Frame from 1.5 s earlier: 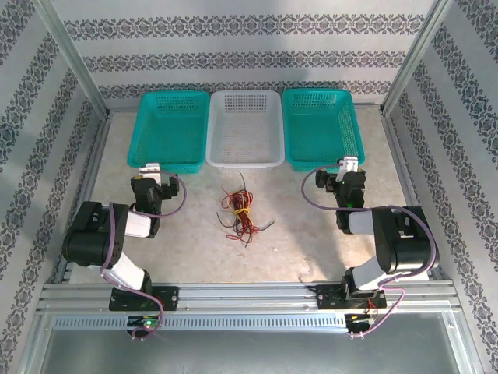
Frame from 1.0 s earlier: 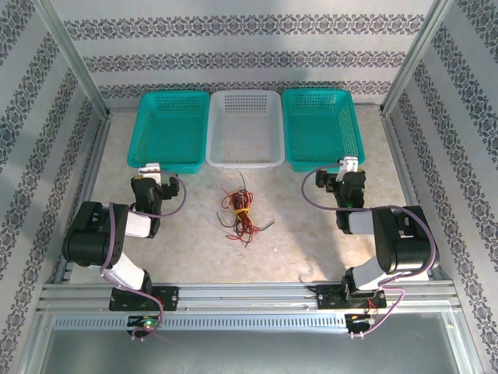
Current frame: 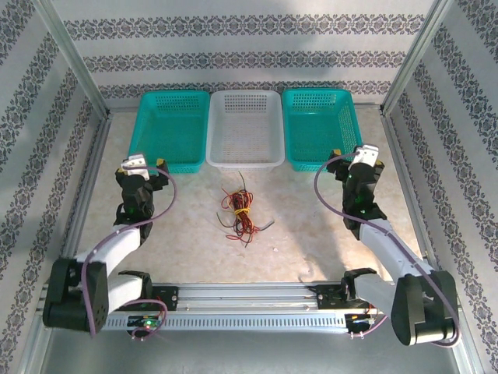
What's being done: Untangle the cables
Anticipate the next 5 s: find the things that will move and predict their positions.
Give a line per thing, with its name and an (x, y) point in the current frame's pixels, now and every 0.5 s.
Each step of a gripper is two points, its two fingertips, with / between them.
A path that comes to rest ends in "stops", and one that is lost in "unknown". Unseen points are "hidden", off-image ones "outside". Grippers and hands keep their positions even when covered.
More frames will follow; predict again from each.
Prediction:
multicolored cable bundle: (242, 213) (242, 213) (242, 213) (242, 212) (244, 207) (243, 200) (235, 188) (232, 190) (228, 183) (225, 177) (222, 172)
yellow cable: (241, 210) (241, 210) (241, 210) (241, 208) (242, 202) (241, 194) (232, 182) (229, 184) (225, 178) (220, 172) (216, 168)
red cable: (243, 218) (243, 218) (243, 218) (243, 217) (245, 212) (245, 205) (236, 193) (234, 194) (230, 188) (227, 182) (225, 178)
robot's left gripper: (129, 166)/(158, 161) (156, 180)/(183, 177) (158, 176)/(185, 167) (182, 187)/(207, 180) (187, 194)/(214, 190) (200, 187)/(224, 181) (214, 173)/(231, 169) (222, 177)/(234, 170) (228, 170)/(229, 169) (215, 158)/(216, 156) (215, 156)/(216, 154)
robot's right gripper: (339, 152)/(369, 159) (298, 182)/(329, 182) (259, 215)/(287, 209) (236, 223)/(257, 219) (246, 217)/(251, 216) (246, 199)/(248, 199) (238, 192)/(239, 191) (238, 193)/(238, 193) (232, 192)/(242, 186) (247, 153)/(277, 146) (226, 161)/(246, 157)

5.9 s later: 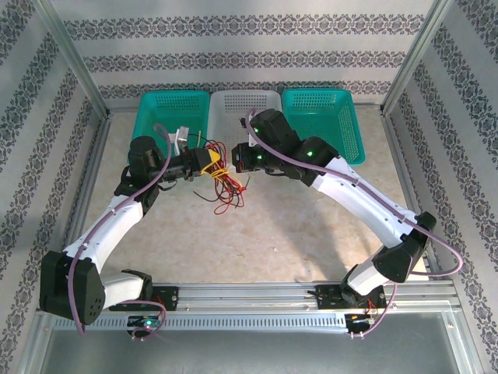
multicolored cable bundle: (221, 173) (223, 161) (217, 147) (199, 134) (192, 144) (208, 156) (209, 145) (191, 122) (193, 121) (199, 140) (210, 158)
yellow cable: (217, 169) (220, 157) (212, 146) (192, 135) (188, 143) (207, 144) (205, 137) (187, 131) (182, 136) (192, 145) (210, 144)
red cable: (225, 178) (227, 166) (222, 152) (205, 138) (198, 149) (214, 161) (215, 149) (199, 125) (200, 124) (205, 143) (215, 163)
robot's left gripper: (218, 158)/(218, 157) (219, 145)/(219, 144) (212, 128)/(211, 128) (178, 117)/(179, 117) (174, 133)/(175, 132) (201, 143)/(201, 143) (195, 128)/(194, 128) (176, 109)/(177, 108) (178, 109)/(179, 109) (186, 127)/(187, 126) (200, 146)/(200, 146)
robot's right gripper: (234, 156)/(235, 156) (237, 139)/(237, 139) (221, 139)/(221, 139) (215, 167)/(215, 167) (208, 160)/(209, 161) (247, 95)/(247, 95) (245, 113)/(245, 113) (221, 164)/(221, 164) (213, 170)/(214, 170) (215, 153)/(216, 153) (239, 114)/(239, 114)

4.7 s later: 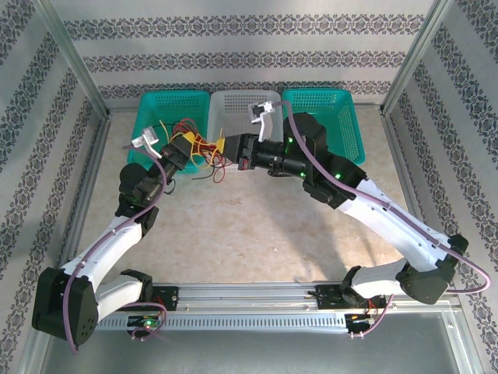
multicolored cable bundle: (202, 147) (213, 159) (215, 142) (203, 126) (199, 126) (208, 143) (211, 148) (214, 147) (219, 139) (211, 143) (212, 158)
yellow cable: (196, 148) (216, 139) (224, 128) (220, 135) (213, 128) (220, 141) (225, 153) (225, 147) (224, 142) (216, 169) (225, 175)
red cable: (207, 151) (219, 164) (222, 147) (212, 131) (207, 130) (214, 149) (217, 153) (220, 153) (228, 145) (236, 147) (244, 170)
robot's left gripper: (190, 135)/(191, 134) (207, 149)/(208, 148) (204, 126)/(202, 126) (185, 103)/(183, 104) (181, 110)/(181, 109) (195, 127)/(196, 126) (202, 131)/(203, 130) (205, 133)/(205, 132) (206, 115)/(205, 115) (191, 111)/(192, 111) (194, 154)/(195, 153)
robot's right gripper: (218, 144)/(218, 144) (258, 92)/(259, 92) (274, 87)/(275, 88) (233, 163)/(233, 163) (251, 154)/(271, 154) (235, 131)/(257, 125) (225, 144)/(236, 140) (233, 141)/(234, 141) (238, 144)/(238, 144) (207, 184)/(207, 184) (272, 134)/(273, 134)

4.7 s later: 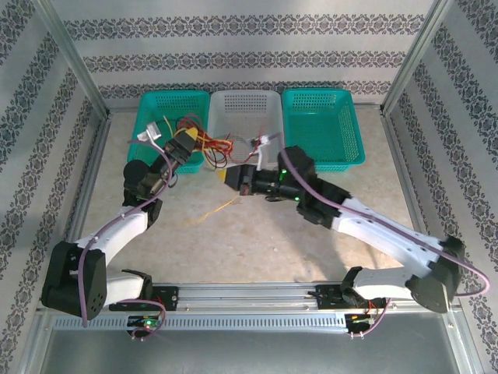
multicolored cable bundle: (209, 144) (214, 168) (220, 191) (224, 210) stops
yellow cable: (213, 180) (233, 171) (252, 163) (263, 157) (244, 154) (236, 139) (230, 132) (221, 135) (199, 125) (174, 111) (175, 124)
red cable: (240, 148) (247, 184) (254, 220) (260, 249) stops
robot's left gripper: (194, 130)/(195, 130) (200, 170)/(201, 169) (206, 195)/(212, 188) (185, 184)/(201, 173) (176, 154)/(194, 152) (205, 135)/(221, 141) (201, 115)/(217, 115) (219, 120)/(224, 110) (211, 107)/(211, 107) (164, 76)/(164, 76) (174, 110)/(178, 108)
robot's right gripper: (220, 174)/(220, 174) (283, 141)/(283, 141) (298, 130)/(298, 130) (274, 135)/(275, 135) (255, 134)/(255, 133) (234, 110)/(234, 110) (241, 100)/(241, 100) (226, 116)/(226, 116) (220, 118)/(223, 117) (268, 126)/(283, 127) (287, 131)/(299, 133)

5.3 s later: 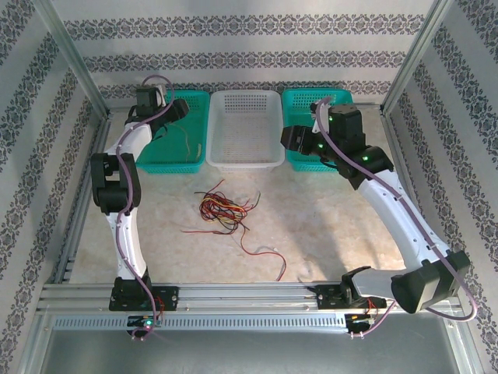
red cable: (259, 249) (259, 249) (259, 249) (258, 239) (255, 215) (253, 190) (278, 157) (345, 111) (321, 130) (324, 131) (325, 131)
robot's left gripper: (169, 113)/(183, 107) (188, 100)/(206, 95) (198, 166)/(209, 163) (191, 199)/(201, 195) (196, 205)/(207, 199) (218, 207)/(228, 202) (220, 206)/(230, 202) (216, 194)/(228, 189) (208, 189)/(223, 185) (213, 196)/(224, 193) (212, 199)/(218, 197)
robot's right gripper: (283, 134)/(297, 136) (277, 158)/(307, 158) (260, 190)/(281, 191) (244, 238)/(261, 235) (244, 238)/(244, 238) (248, 205)/(249, 204) (281, 139)/(282, 139) (341, 73)/(342, 73) (322, 97)/(336, 101) (293, 149)/(309, 151) (281, 210)/(294, 212)

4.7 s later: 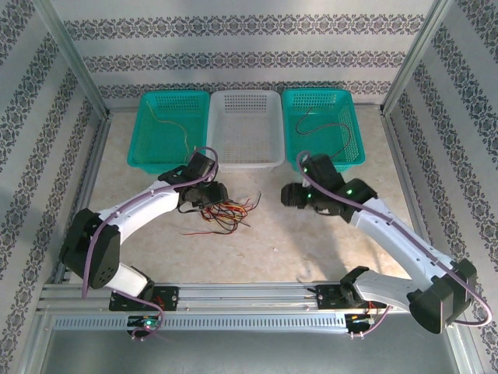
multicolored cable bundle: (224, 213) (224, 213) (226, 213) (232, 211) (234, 210) (234, 210) (234, 210) (234, 210) (232, 209) (233, 209) (261, 203)
robot's left gripper: (214, 200)/(224, 198) (215, 207)/(221, 205) (220, 216)/(228, 212) (233, 216)/(241, 211) (246, 207)/(254, 205) (240, 213)/(253, 213) (248, 213)/(259, 218) (250, 214)/(257, 219) (251, 217)/(251, 217) (269, 157)/(269, 157) (271, 114)/(271, 114)
robot's right gripper: (285, 195)/(299, 196) (279, 209)/(293, 211) (280, 218)/(293, 219) (287, 223)/(300, 223) (296, 223)/(309, 224) (303, 228)/(316, 230) (298, 221)/(311, 225) (298, 215)/(311, 220) (301, 210)/(312, 215) (289, 199)/(301, 203) (259, 159)/(277, 159)

